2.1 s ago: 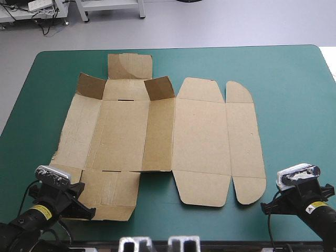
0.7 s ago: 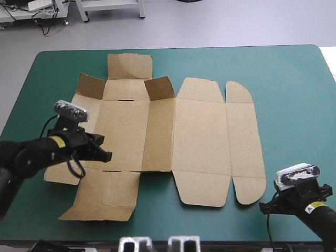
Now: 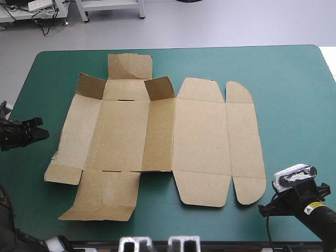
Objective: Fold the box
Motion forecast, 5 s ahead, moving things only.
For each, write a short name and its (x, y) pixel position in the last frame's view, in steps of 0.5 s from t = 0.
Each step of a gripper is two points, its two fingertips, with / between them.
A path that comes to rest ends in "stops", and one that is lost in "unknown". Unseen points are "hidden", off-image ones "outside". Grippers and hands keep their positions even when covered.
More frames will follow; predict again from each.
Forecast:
brown cardboard box: (158, 140) (158, 140) (159, 139) (167, 138) (174, 136) (199, 126) (183, 146) (167, 154) (162, 156) (159, 156) (155, 155)
left gripper: (49, 133)/(49, 136) (63, 141)/(55, 150) (84, 140)/(78, 144) (94, 144)/(91, 145) (101, 135)/(98, 137) (123, 97)/(120, 96) (141, 90)/(140, 87) (148, 96)/(148, 92) (140, 102)/(140, 97) (137, 108)/(137, 104) (132, 107)/(133, 102)
right gripper: (277, 196)/(279, 195) (277, 196)/(279, 195) (277, 196)/(279, 195) (277, 196)/(279, 195) (277, 196)/(279, 195) (279, 192)/(281, 190) (283, 159)/(285, 156) (279, 104)/(280, 102) (264, 74)/(265, 72) (250, 59)/(252, 56) (230, 72)/(231, 70)

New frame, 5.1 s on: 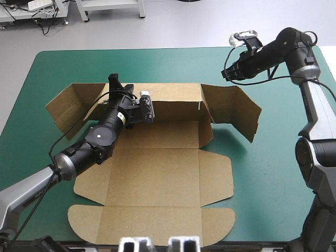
brown cardboard box: (154, 155) (151, 156) (148, 157) (148, 157) (148, 157) (148, 158) (151, 158) (157, 159) (158, 160) (170, 160) (181, 154)
left gripper: (131, 106)/(132, 102) (132, 106)/(132, 102) (133, 108)/(134, 104) (136, 110)/(136, 106) (136, 110)/(137, 106) (137, 110)/(138, 106) (141, 110)/(141, 106) (146, 107)/(147, 103) (146, 110)/(146, 106) (156, 120)/(156, 113) (166, 130)/(167, 111)
right gripper: (226, 77)/(227, 75) (216, 98)/(217, 96) (213, 120)/(214, 118) (208, 134)/(208, 132) (210, 135)/(212, 131) (204, 140)/(215, 129) (194, 140)/(215, 124) (196, 126)/(217, 117) (206, 119)/(216, 115) (212, 114)/(218, 111) (214, 106)/(219, 105)

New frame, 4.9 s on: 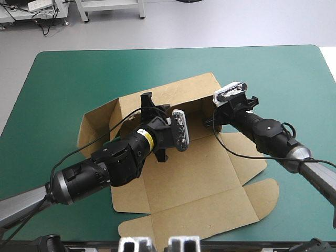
brown cardboard box: (182, 155) (188, 159) (196, 165) (198, 164) (197, 155) (197, 150) (196, 149) (202, 157) (206, 139) (208, 118) (217, 114)
left gripper: (166, 126)/(168, 106) (149, 120)/(142, 102) (100, 93)/(95, 84) (69, 80)/(70, 78) (66, 79)/(67, 77) (66, 80)/(67, 78) (67, 85)/(68, 83) (68, 88)/(70, 86) (61, 87)/(62, 85) (59, 89)/(60, 87) (82, 100)/(81, 100)
right gripper: (214, 107)/(218, 106) (223, 107)/(228, 106) (237, 111)/(242, 110) (240, 109)/(245, 109) (233, 98)/(239, 98) (226, 98)/(235, 97) (222, 108)/(234, 105) (224, 109)/(230, 106) (238, 88)/(243, 86) (253, 66)/(258, 65) (262, 62)/(267, 61)

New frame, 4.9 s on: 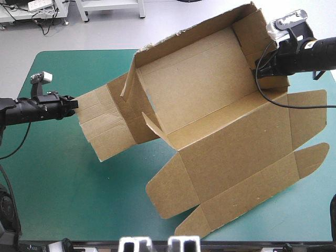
brown cardboard box: (213, 118) (230, 99) (211, 95) (200, 108) (209, 113) (204, 115) (195, 115) (180, 114) (169, 124) (168, 126) (173, 131)
left gripper: (83, 102)/(82, 101) (78, 92)/(78, 94) (110, 90)/(110, 93) (119, 88)/(119, 90) (139, 85)/(139, 87) (140, 85)/(140, 87) (135, 83)/(134, 86) (125, 83)/(122, 89) (118, 86)/(109, 93) (118, 87)/(105, 94) (114, 90)/(107, 94)
right gripper: (256, 63)/(260, 62) (283, 57)/(288, 57) (268, 49)/(273, 50) (250, 57)/(255, 57) (238, 65)/(243, 65) (229, 66)/(234, 65) (221, 66)/(226, 65) (211, 66)/(215, 65) (196, 73)/(201, 72) (193, 75)/(198, 74) (199, 82)/(203, 80)

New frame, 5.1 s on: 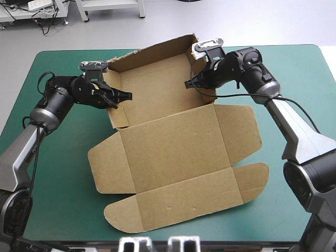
brown cardboard box: (174, 132) (176, 147) (177, 161) (179, 163) (180, 167) (180, 167) (180, 167) (181, 167) (194, 161) (230, 145) (272, 130)
left gripper: (113, 91)/(108, 94) (123, 107)/(118, 108) (133, 122)/(129, 122) (136, 122)/(127, 121) (141, 121)/(119, 115) (108, 143)/(97, 141) (75, 166)/(76, 168) (62, 186)/(63, 188) stops
right gripper: (200, 83)/(205, 82) (206, 103)/(211, 102) (213, 123)/(218, 122) (211, 126)/(220, 123) (203, 129)/(225, 125) (206, 120)/(226, 114) (207, 113)/(226, 105) (203, 120)/(218, 115) (214, 112)/(219, 110) (240, 89)/(245, 87) (305, 87)/(310, 85)

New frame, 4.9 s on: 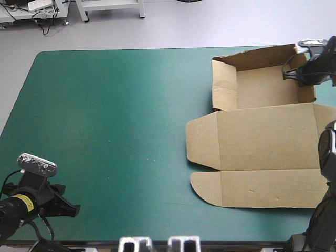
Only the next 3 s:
brown cardboard box: (269, 130) (287, 131) (290, 132) stops
left gripper: (64, 186)/(65, 188) (65, 185)/(66, 187) (68, 186)/(69, 188) (68, 178)/(69, 180) (69, 175)/(69, 177) (77, 184)/(78, 186) (82, 186)/(83, 188)
right gripper: (301, 86)/(306, 84) (328, 94)/(333, 93) (325, 94)/(335, 93) (321, 62)/(335, 61) (268, 71)/(278, 65) (277, 156)/(282, 153) (278, 195)/(281, 193)

